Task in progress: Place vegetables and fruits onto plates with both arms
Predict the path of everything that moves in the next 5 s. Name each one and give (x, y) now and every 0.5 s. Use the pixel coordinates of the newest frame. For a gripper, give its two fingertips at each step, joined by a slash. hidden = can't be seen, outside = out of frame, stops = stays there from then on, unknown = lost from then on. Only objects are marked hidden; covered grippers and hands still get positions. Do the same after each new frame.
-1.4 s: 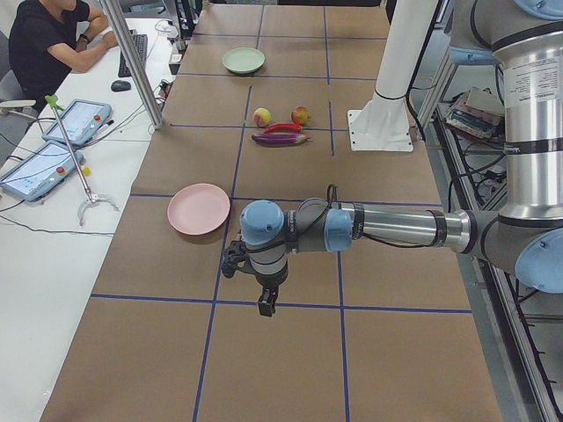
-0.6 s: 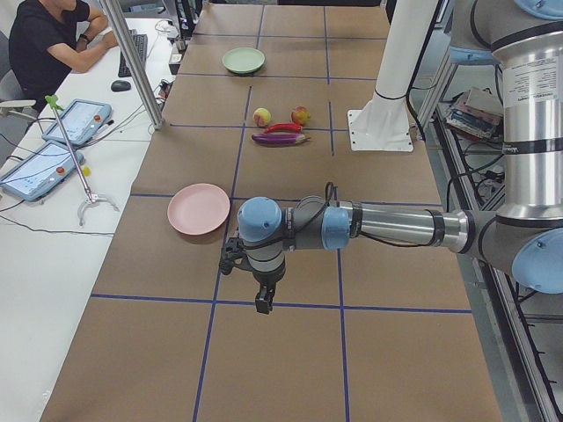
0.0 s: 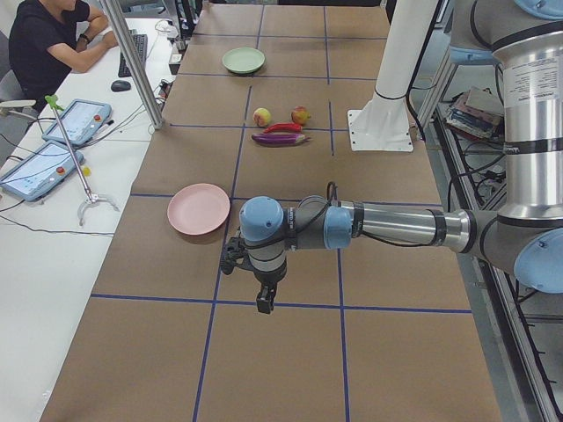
red pomegranate: (301, 115) (301, 115) (301, 115) (301, 115) (301, 115) (301, 115) (301, 115) (301, 115) (293, 99) (284, 82) (274, 65)
robot's left gripper: (270, 308)/(279, 277) (270, 299)/(279, 268) (270, 297)/(278, 266) (267, 294)/(277, 264) (266, 293)/(276, 262) (265, 295)/(275, 264) (266, 296)/(275, 265) (266, 297)/(276, 266) (266, 297)/(276, 266) (264, 294)/(274, 264) (260, 274)/(271, 245)
robot's right gripper: (293, 5)/outside (293, 6)/outside (287, 14)/(284, 8) (279, 30)/(279, 26) (279, 47)/(282, 43) (288, 80)/(292, 74) (294, 103)/(299, 93) (295, 114)/(300, 103) (299, 122)/(304, 111) (293, 108)/(298, 100) (271, 71)/(275, 62)

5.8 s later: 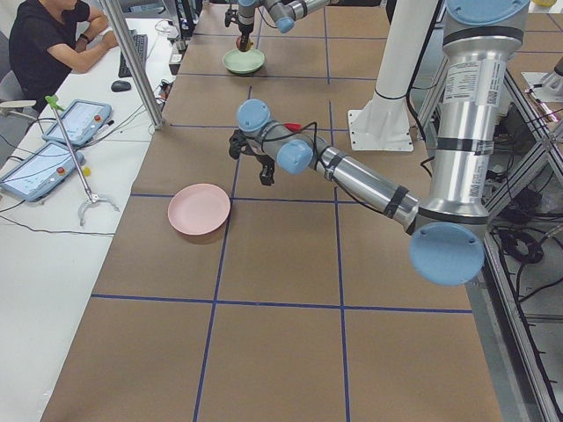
yellow peach: hidden (262, 117) (262, 117) (262, 117) (262, 117) (262, 117) (262, 117) (262, 117) (261, 114) (255, 101) (246, 73)
purple eggplant: hidden (280, 139) (280, 139) (280, 139) (272, 137) (256, 142) (237, 157) (218, 173) (205, 191) (203, 211) (204, 213)
robot's left gripper: (271, 182)/(277, 158) (278, 144)/(282, 126) (281, 146)/(283, 130) (283, 145)/(285, 131) (283, 144)/(283, 138) (255, 144)/(256, 139) (226, 166)/(225, 161) (217, 179)/(217, 173) (214, 192)/(214, 187) (205, 208)/(205, 193) (218, 187)/(215, 168)
robot's right gripper: (244, 52)/(246, 42) (242, 55)/(244, 45) (242, 57)/(244, 45) (245, 54)/(247, 44) (251, 60)/(254, 51) (259, 83)/(266, 75) (260, 107)/(271, 99) (259, 121)/(270, 113) (258, 124)/(267, 117) (251, 106)/(259, 100) (242, 75)/(248, 68)

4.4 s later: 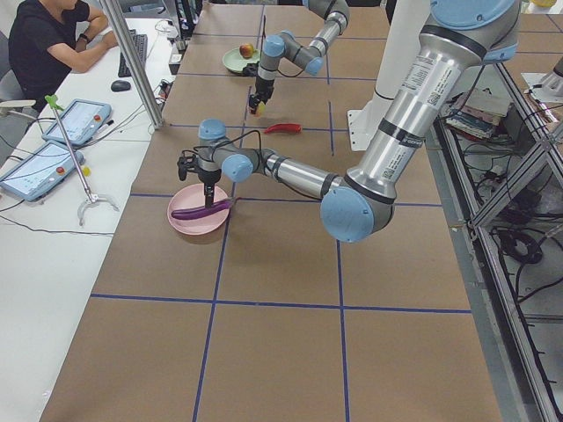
yellow peach: (257, 106) (248, 78) (241, 58) (240, 56) (244, 56) (249, 58) stops
red chili pepper: (283, 128) (283, 128) (283, 128) (283, 128) (283, 128) (283, 128) (260, 141) (222, 161) (196, 184) (195, 200) (196, 200)
robot's left gripper: (208, 208)/(208, 194) (211, 195)/(209, 176) (250, 161)/(247, 143) (274, 139)/(274, 123) (284, 135)/(289, 121) (287, 133)/(291, 122) (272, 126)/(273, 122) (224, 149)/(223, 145) (199, 187)/(200, 182) (206, 189)/(207, 172) (236, 207)/(242, 185)
robot's right gripper: (253, 113)/(261, 107) (243, 80)/(249, 74) (240, 63)/(244, 55) (239, 60)/(244, 49) (240, 58)/(245, 48) (240, 57)/(245, 47) (243, 57)/(248, 48) (256, 53)/(260, 46) (266, 48)/(270, 42) (273, 43)/(277, 37) (286, 24)/(288, 17)

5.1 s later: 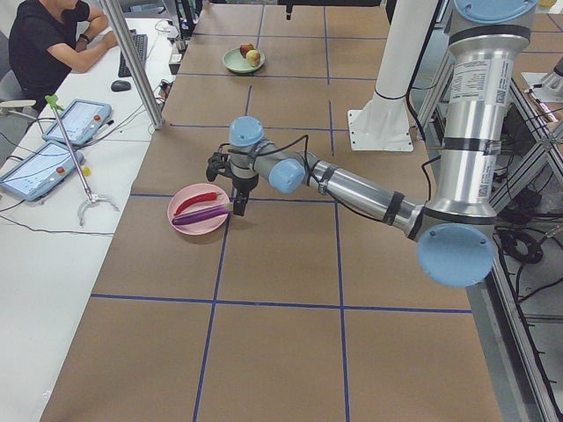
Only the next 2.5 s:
robot's left gripper: (241, 216)/(248, 193) (247, 253)/(261, 228) (257, 266)/(270, 238) (268, 272)/(278, 244) (279, 279)/(288, 250) (281, 287)/(289, 257)
robot's right gripper: (288, 21)/(290, 14) (295, 14)/(295, 7) (296, 14)/(296, 7) (296, 14)/(295, 7) (297, 13)/(296, 6) (299, 7)/(298, 1)

